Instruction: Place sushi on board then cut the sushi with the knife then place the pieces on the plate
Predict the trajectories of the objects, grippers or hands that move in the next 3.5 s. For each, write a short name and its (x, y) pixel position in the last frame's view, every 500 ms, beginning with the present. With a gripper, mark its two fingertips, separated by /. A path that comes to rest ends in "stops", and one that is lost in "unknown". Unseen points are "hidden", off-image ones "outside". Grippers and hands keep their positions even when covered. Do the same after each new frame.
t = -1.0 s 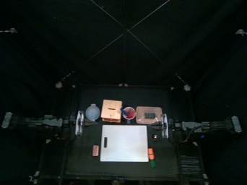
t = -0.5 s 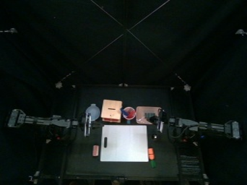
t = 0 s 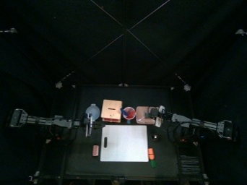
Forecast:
dark green sushi roll: (150, 115) (150, 115) (150, 115) (149, 115) (149, 115) (145, 123) (140, 130) (135, 134)
robot's right gripper: (152, 118)/(153, 114) (151, 119)/(153, 111) (152, 119)/(154, 111) (153, 120)/(154, 113) (151, 120)/(152, 114) (147, 128)/(150, 123) (142, 134)/(146, 130) (134, 138)/(140, 136)

